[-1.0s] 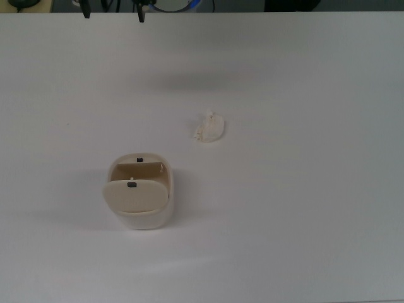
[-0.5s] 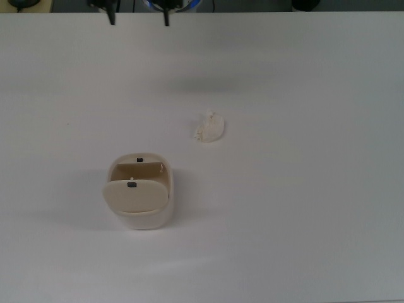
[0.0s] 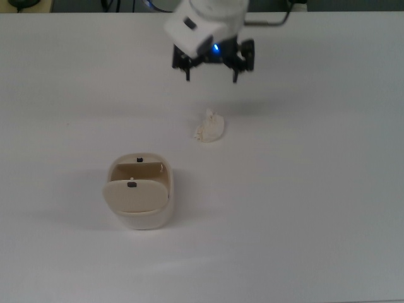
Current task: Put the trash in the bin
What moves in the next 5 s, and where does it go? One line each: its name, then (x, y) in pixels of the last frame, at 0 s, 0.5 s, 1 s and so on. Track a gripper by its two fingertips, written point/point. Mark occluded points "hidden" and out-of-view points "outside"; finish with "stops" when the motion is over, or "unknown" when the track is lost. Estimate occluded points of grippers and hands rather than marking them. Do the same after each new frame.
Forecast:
crumpled white tissue: (210, 128) (210, 128) (210, 128) (209, 129) (208, 137) (193, 142) (153, 144) hidden hidden hidden hidden
gripper: (189, 76)/(232, 78) (204, 113)/(240, 118) (199, 115)/(233, 119) (194, 122)/(226, 127) (203, 132)/(218, 134) (204, 141)/(208, 142) (156, 143)/(159, 144) (133, 141)/(156, 151) (130, 129)/(170, 146) (132, 69)/(177, 78) (89, 14)/(138, 18)

